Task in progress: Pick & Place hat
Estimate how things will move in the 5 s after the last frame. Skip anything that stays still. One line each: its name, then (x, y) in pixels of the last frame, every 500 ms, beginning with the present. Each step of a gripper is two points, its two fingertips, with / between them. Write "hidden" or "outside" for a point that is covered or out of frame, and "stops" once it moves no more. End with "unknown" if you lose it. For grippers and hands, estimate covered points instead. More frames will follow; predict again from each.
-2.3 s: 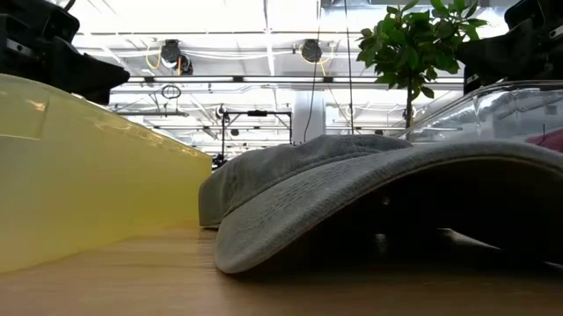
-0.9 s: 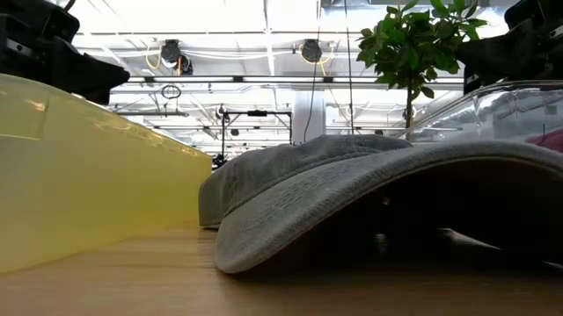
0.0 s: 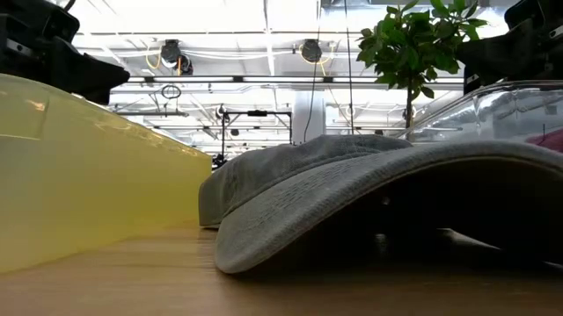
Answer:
robot's left gripper: (129, 74)/(124, 72) (129, 74)/(124, 72) (129, 74)/(124, 72) (129, 74)/(124, 72) (129, 74)/(124, 72) (129, 74)/(124, 72) (129, 74)/(124, 72) (130, 70)/(126, 67) (131, 57)/(127, 53) stops
robot's right gripper: (452, 67)/(452, 67) (452, 67)/(452, 67) (452, 67)/(452, 67) (452, 67)/(452, 67) (452, 67)/(452, 67) (452, 67)/(452, 67) (452, 67)/(452, 67) (452, 67)/(452, 67) (449, 8)/(449, 8) outside outside

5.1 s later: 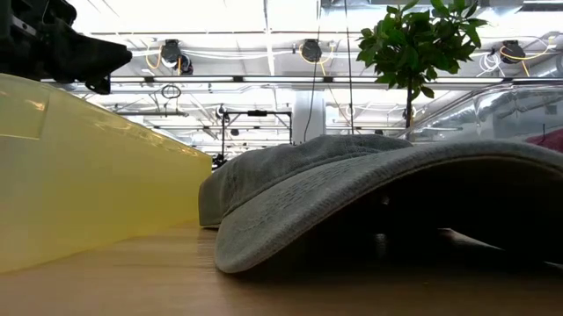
gray baseball cap: (385, 202) (385, 202) (385, 202) (379, 201) (372, 163) (365, 71) (387, 36) (453, 86) (479, 125) (485, 149) (486, 148)
robot's right gripper: outside (342, 91)/(307, 106) (350, 141)/(317, 153) (343, 192)/(319, 194) (319, 191)/(318, 191) (318, 25)/(318, 25) outside (466, 72)/(466, 72) (487, 115)/(487, 115) (502, 164)/(502, 164) (516, 133)/(500, 136)

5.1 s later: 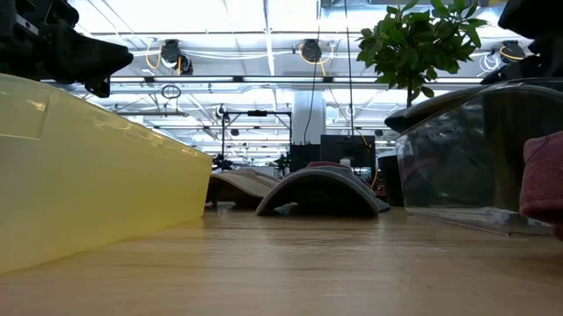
robot's right gripper: (515, 122)/(497, 128) (452, 52)/(451, 53) (459, 158)/(459, 158) (466, 203)/(466, 203) (444, 142)/(444, 142) (446, 116)/(446, 116) (394, 48)/(394, 48) (303, 91)/(302, 93) (314, 176)/(308, 176) (315, 174)/(312, 171) (323, 197)/(320, 194)

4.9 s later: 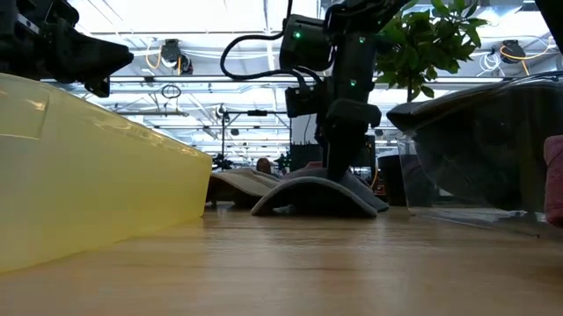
gray baseball cap: (487, 142) (487, 142) (487, 142) (487, 142) (488, 145) (488, 151) (488, 150) (488, 150) (487, 156) stops
dark gray baseball cap: (320, 193) (313, 190) (310, 111) (354, 46) (425, 51) (457, 92) (457, 48) (488, 66) (494, 132) stops
robot's right gripper: (326, 196)/(323, 192) (318, 186)/(318, 186) (317, 98)/(317, 98) outside (449, 77)/(449, 77) (471, 83)/(471, 83) (472, 39)/(472, 39) (515, 56)/(515, 56) (534, 126)/(534, 126) (557, 124)/(546, 126) (515, 54)/(495, 69)

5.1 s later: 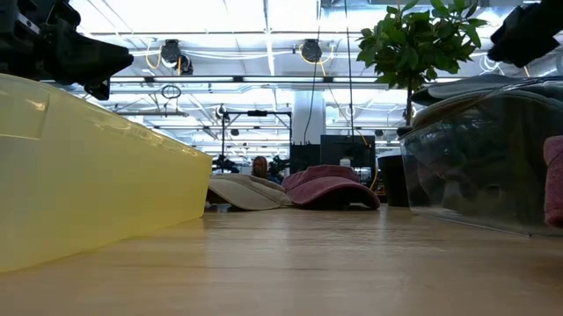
gray baseball cap: (487, 156) (485, 158) (479, 156) (479, 157) (480, 160) stops
dark gray baseball cap: (496, 128) (494, 143) (491, 145) (492, 144) (494, 143) (494, 146) (493, 150) stops
robot's left gripper: (134, 56)/(129, 52) (134, 56)/(129, 52) (134, 56)/(129, 52) (134, 56)/(129, 52) (134, 57)/(130, 53) (135, 58)/(131, 54) (135, 58)/(131, 54) (135, 58)/(131, 54) (135, 60)/(131, 56) (141, 71)/(139, 67) (143, 62)/(143, 59)
robot's right gripper: (503, 51)/(485, 66) (493, 130)/(486, 134) (508, 177)/(508, 177) (506, 182)/(506, 182) (491, 108)/(491, 109) (504, 126)/(502, 127) (514, 105)/(488, 119) (502, 32)/(473, 53) (461, 54)/(460, 55) (478, 32)/(478, 32) (471, 52)/(471, 52)

